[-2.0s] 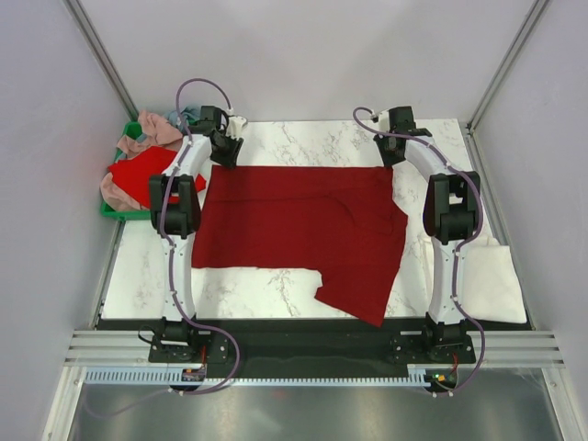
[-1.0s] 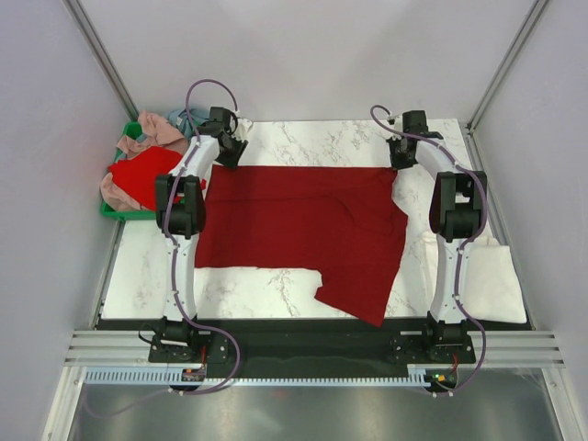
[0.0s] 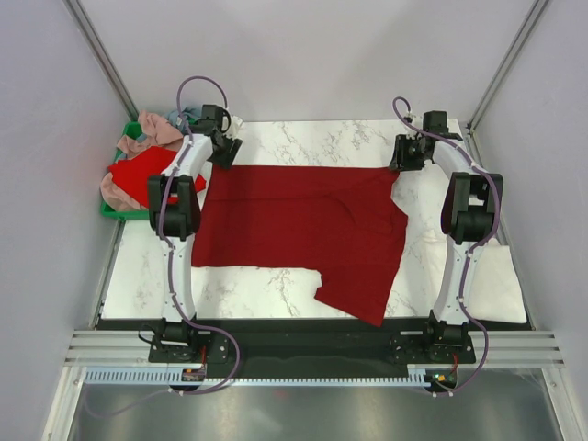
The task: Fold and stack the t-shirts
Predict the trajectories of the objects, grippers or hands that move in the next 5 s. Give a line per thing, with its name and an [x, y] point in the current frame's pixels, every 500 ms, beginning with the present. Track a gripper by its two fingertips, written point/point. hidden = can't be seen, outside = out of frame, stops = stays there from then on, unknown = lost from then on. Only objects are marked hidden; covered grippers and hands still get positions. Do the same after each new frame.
dark red t-shirt: [309, 228] [309, 228] [309, 228] [309, 223] [313, 195] [321, 134] [322, 164] [316, 224] [319, 235] [320, 233] [317, 218]
robot's left gripper: [212, 161]/[228, 168] [207, 161]/[223, 168] [212, 166]/[223, 171] [219, 168]/[219, 168] [215, 143]/[215, 143] [189, 99]/[189, 99] [160, 131]/[160, 131] [165, 138]/[165, 138] [218, 186]/[218, 186] [226, 165]/[226, 165] [218, 152]/[222, 153]
robot's right gripper: [390, 169]/[399, 169] [389, 168]/[398, 168] [390, 169]/[397, 169] [390, 169]/[390, 169] [402, 133]/[402, 133] [434, 97]/[434, 97] [479, 113]/[479, 113] [478, 126]/[478, 126] [405, 173]/[405, 173] [395, 153]/[395, 153] [391, 144]/[404, 141]

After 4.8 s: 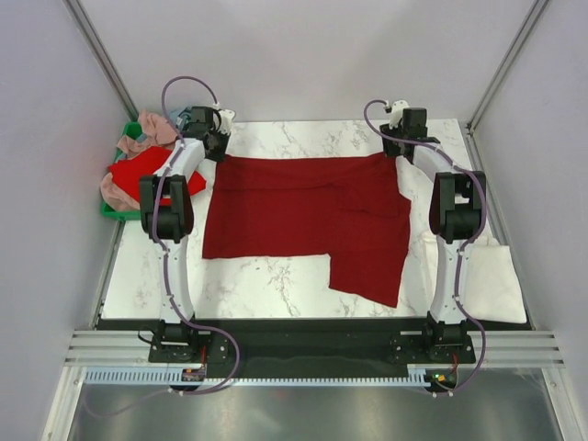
robot's left gripper: [222, 157]/[223, 158] [219, 151]/[223, 152] [230, 168]/[232, 169] stops
robot's right gripper: [386, 149]/[397, 146] [410, 157]/[419, 155] [403, 184]/[409, 182] [403, 196]/[408, 193] [404, 191]/[409, 189] [396, 198]/[401, 195] [396, 198]/[401, 196] [402, 192]/[406, 190] [402, 193]/[406, 192] [402, 198]/[406, 196] [415, 197]/[420, 195]

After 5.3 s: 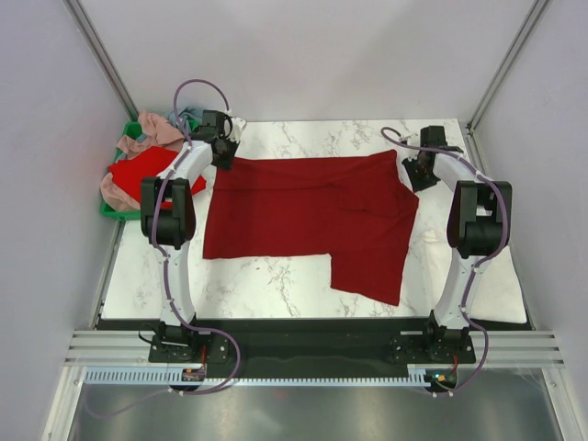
robot's left gripper: [227, 166]/[230, 167] [227, 166]/[230, 167] [227, 166]/[230, 167] [227, 166]/[230, 167] [227, 166]/[230, 167] [227, 165]/[230, 166] [227, 165]/[229, 166] [225, 164]/[229, 166] [224, 159]/[231, 163] [229, 154]/[237, 158] [231, 171]/[234, 172]
robot's right gripper: [414, 191]/[419, 189] [409, 171]/[414, 170] [401, 176]/[405, 174] [393, 180]/[398, 179] [405, 180]/[409, 178] [412, 177]/[417, 175] [403, 160]/[408, 158] [398, 168]/[403, 167] [402, 166]/[406, 165] [411, 163]/[419, 161] [412, 159]/[419, 156]

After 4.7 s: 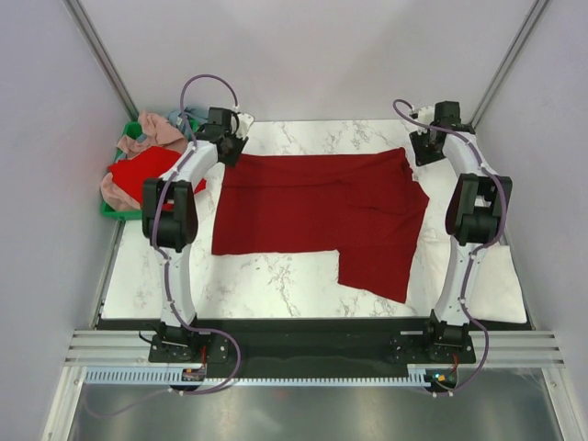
robot's left gripper: [229, 159]/[235, 162] [232, 177]/[234, 178] stops
robot's right gripper: [417, 164]/[425, 161] [385, 179]/[390, 175] [356, 190]/[360, 185] [351, 202]/[355, 197] [350, 204]/[354, 199] [351, 201]/[351, 201] [350, 191]/[350, 191] [344, 196]/[344, 196] [369, 199]/[373, 196] [390, 205]/[395, 201] [398, 211]/[404, 207]

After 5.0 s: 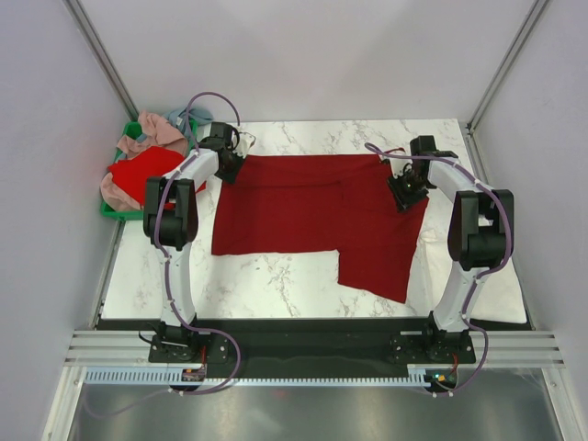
robot's right gripper: [398, 211]/[404, 207] [398, 214]/[403, 211] [401, 212]/[401, 212] [399, 212]/[403, 210] [399, 213]/[402, 212] [402, 207]/[403, 206] [403, 207]/[403, 207] [398, 208]/[398, 208] [391, 178]/[398, 175] [399, 143]/[404, 142] [396, 148]/[401, 147]

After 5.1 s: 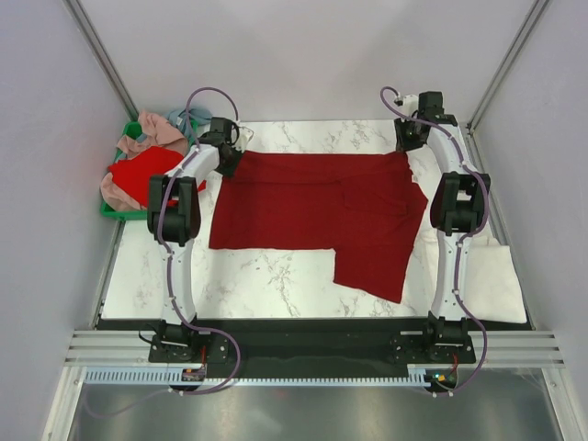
dark red t-shirt: [325, 212] [324, 210] [332, 202] stops
robot's left gripper: [228, 174]/[231, 176] [228, 172]/[232, 174] [229, 172]/[232, 174] [225, 156]/[228, 158] [237, 193]/[239, 194] [240, 201]/[241, 201] [240, 201]/[241, 202] [240, 201]/[241, 202] [240, 201]/[241, 202] [240, 201]/[241, 202] [237, 207]/[238, 208]
robot's right gripper: [396, 150]/[401, 149] [395, 155]/[400, 154] [390, 144]/[398, 142] [375, 128]/[385, 122] [345, 185]/[351, 179] [346, 195]/[351, 190] [348, 193]/[350, 191] [348, 194]/[350, 191] [346, 194]/[349, 192] [348, 193]/[348, 193] [361, 205]/[363, 202]

